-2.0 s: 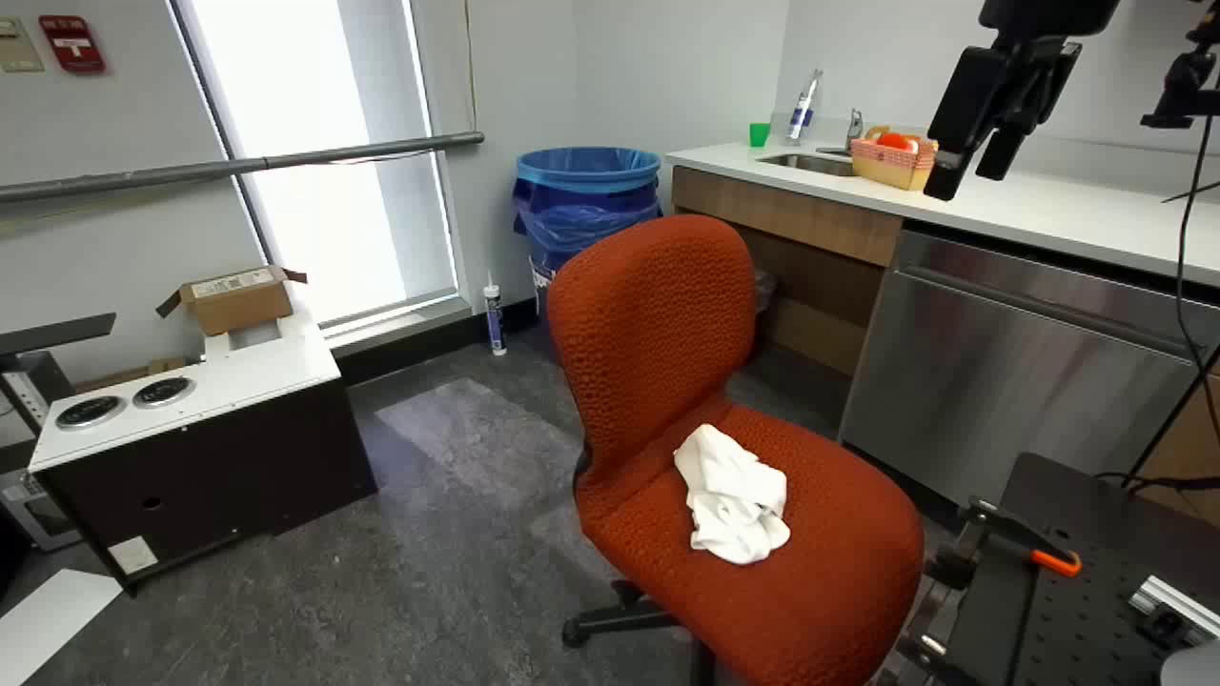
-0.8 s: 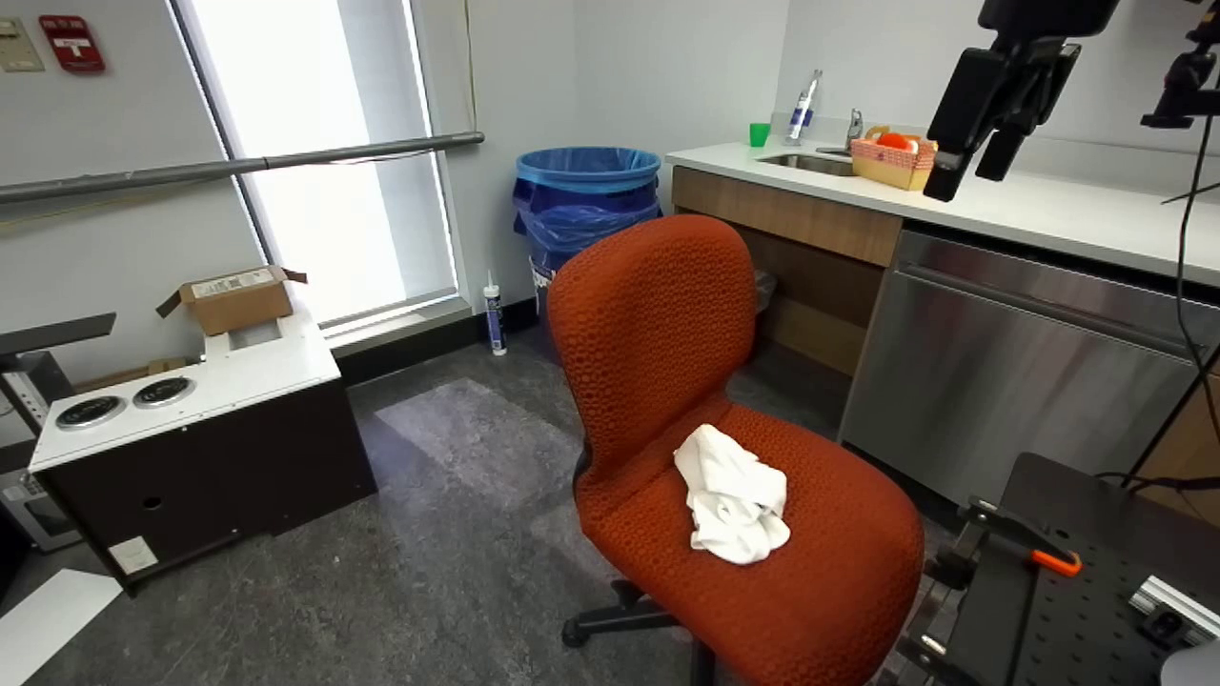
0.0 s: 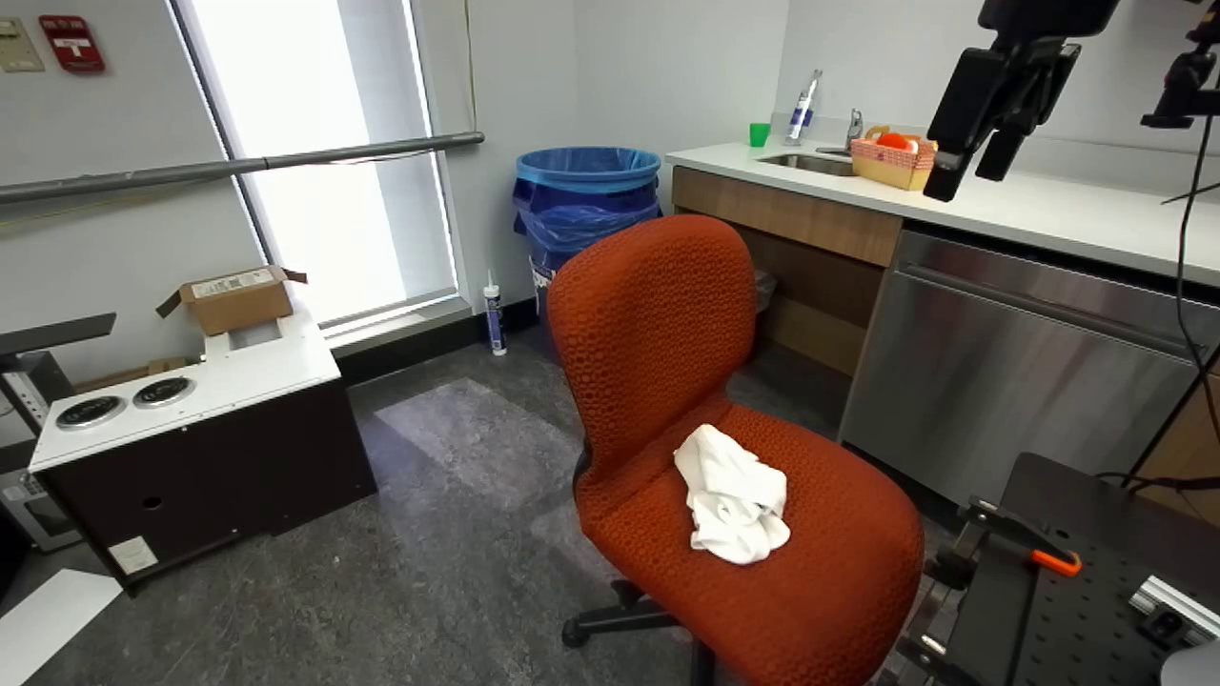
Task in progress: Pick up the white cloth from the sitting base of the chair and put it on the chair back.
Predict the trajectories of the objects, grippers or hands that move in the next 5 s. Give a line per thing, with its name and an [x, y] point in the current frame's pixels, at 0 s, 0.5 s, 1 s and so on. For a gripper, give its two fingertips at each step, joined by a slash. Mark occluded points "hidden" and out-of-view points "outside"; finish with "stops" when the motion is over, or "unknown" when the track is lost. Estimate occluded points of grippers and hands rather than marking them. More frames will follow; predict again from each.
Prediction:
gripper: [987, 179]/[939, 197] [988, 188]/[939, 207] [957, 248]/[907, 266] [936, 314]/[888, 331] [944, 398]/[904, 422] [933, 438]/[892, 462] [933, 453]/[892, 475] [933, 452]/[892, 475] [912, 453]/[872, 476] [857, 456]/[819, 477] [801, 459]/[764, 479]

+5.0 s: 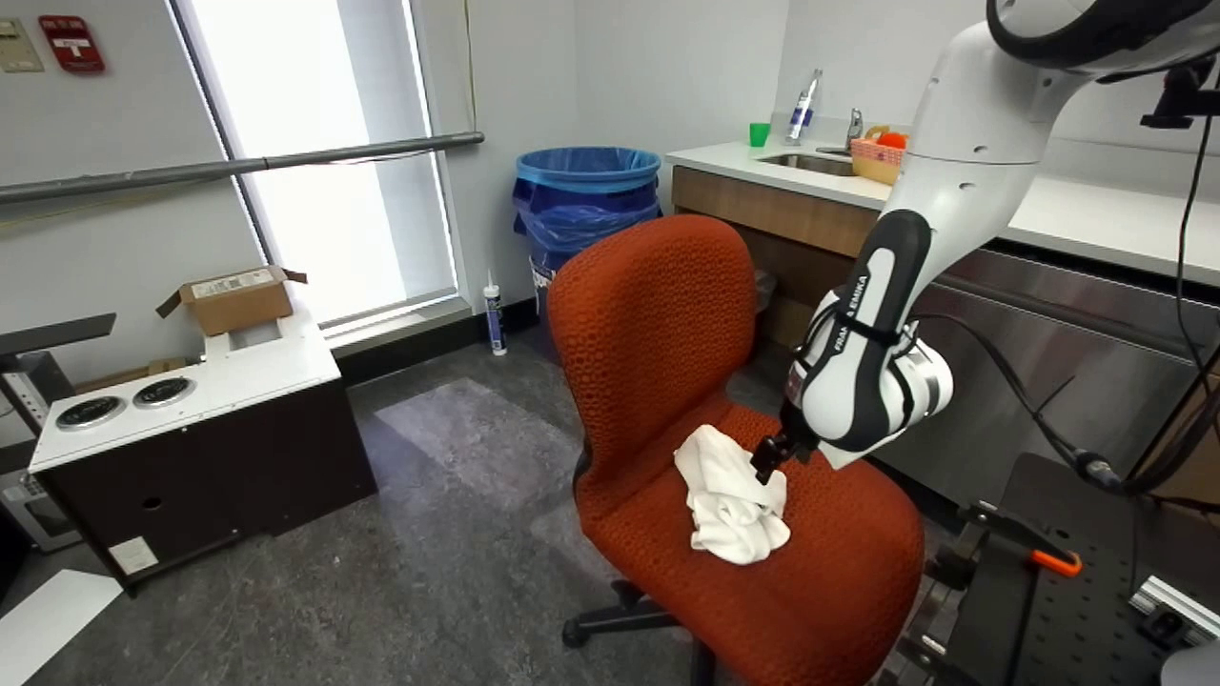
white cloth: [732, 495] [732, 495] [732, 494] [727, 486] [713, 463] [697, 428] [686, 392] [683, 385] [682, 385] [677, 373] [655, 333]
gripper: [801, 459]/[764, 479] [766, 459]/[731, 477] [751, 471]/[730, 481] [723, 446]/[723, 446] [685, 378]/[685, 378] [665, 328]/[665, 328] [646, 273]/[646, 273] [643, 266]/[642, 266] [643, 266]/[642, 266] [644, 266]/[644, 266] [593, 191]/[593, 191]

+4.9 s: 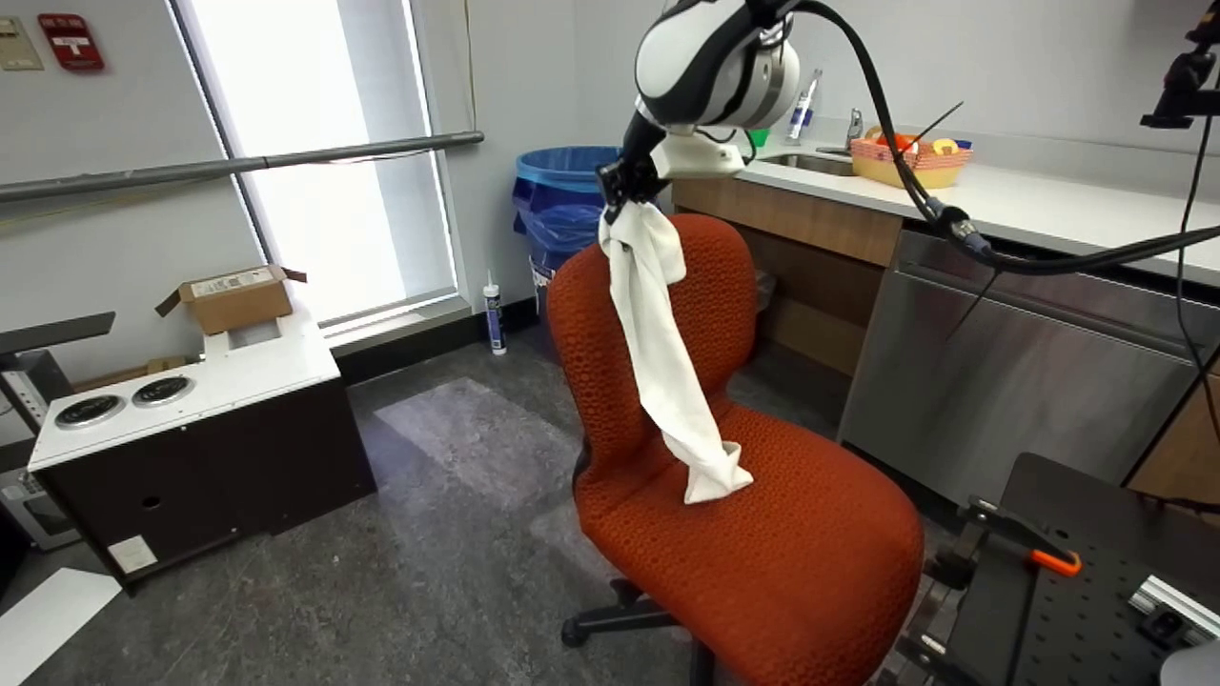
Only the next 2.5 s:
white cloth: [665, 347] [632, 298] [645, 305] [654, 330] stops
gripper: [615, 222]/[615, 222] [566, 136]/[566, 136] [585, 144]/[585, 144] [595, 201]/[595, 201] stops

